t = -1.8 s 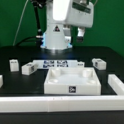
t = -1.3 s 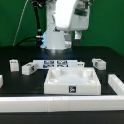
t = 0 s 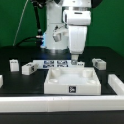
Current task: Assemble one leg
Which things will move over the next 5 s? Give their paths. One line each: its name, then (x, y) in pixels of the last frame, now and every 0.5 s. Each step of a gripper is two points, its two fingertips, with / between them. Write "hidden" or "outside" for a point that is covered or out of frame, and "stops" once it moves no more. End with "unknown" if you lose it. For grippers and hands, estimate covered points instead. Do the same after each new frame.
white square tabletop: (72, 81) (72, 81) (72, 81) (72, 81) (74, 80) (74, 80) (77, 82) (83, 85) (90, 88) stops
gripper: (74, 64)/(72, 59) (74, 65)/(72, 60) (72, 73)/(71, 67) (70, 76)/(69, 70) (69, 73)/(69, 73) (69, 73)/(69, 73) (72, 74)/(72, 74) (77, 78)/(76, 78) (81, 80)/(81, 79) (82, 81)/(80, 78) (82, 83)/(80, 76)

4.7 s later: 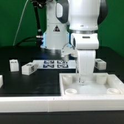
gripper: (82, 83)/(80, 77) (82, 83)/(80, 76) (88, 71)/(86, 64) (91, 63)/(95, 58) (88, 61)/(101, 59) (90, 60)/(107, 59) (92, 59)/(108, 58) (90, 56)/(105, 55) (93, 60)/(108, 59) (94, 61)/(109, 60) (94, 63)/(109, 62)

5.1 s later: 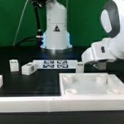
white table leg: (99, 64) (99, 64) (99, 64) (99, 64) (101, 50) (101, 48) (101, 47) (102, 47) (102, 46) (101, 48) (102, 52)
gripper: (94, 64)/(108, 62) (91, 64)/(105, 63) (95, 64)/(101, 63) (95, 64)/(101, 63) (97, 50)/(104, 49) (98, 52)/(104, 51) (97, 47)/(104, 47) (97, 48)/(104, 47) (97, 47)/(104, 46) (92, 49)/(100, 48) (97, 54)/(106, 53)

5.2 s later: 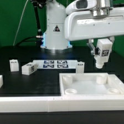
white table leg: (103, 53) (104, 54) (107, 59) (110, 65) (113, 70) (114, 75) (114, 78) (113, 79) (112, 79) stops
gripper: (97, 54)/(106, 53) (97, 54)/(106, 53) (108, 65)/(118, 63) (108, 68)/(118, 67) (107, 72)/(117, 70) (108, 75)/(118, 73) (107, 81)/(117, 79) (105, 81)/(119, 79) (101, 82)/(123, 78) (101, 77)/(123, 73) (100, 75)/(122, 71)

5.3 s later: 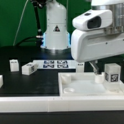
gripper: (100, 74)/(122, 69) (104, 74)/(121, 69) (107, 73)/(117, 70) (108, 73)/(119, 73) (110, 72)/(121, 74) (105, 72)/outside (102, 74)/outside (105, 77)/outside (106, 77)/(121, 73) (109, 76)/(120, 74) (108, 76)/(120, 76)

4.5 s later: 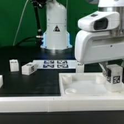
gripper: (109, 76)/(120, 74) (108, 76)/(120, 76) (110, 75)/(119, 77) (108, 74)/(121, 79) (103, 74)/outside (104, 75)/outside (107, 77)/outside (111, 76)/(121, 75) (109, 76)/(120, 77) (110, 74)/(118, 77) (108, 73)/(121, 78)

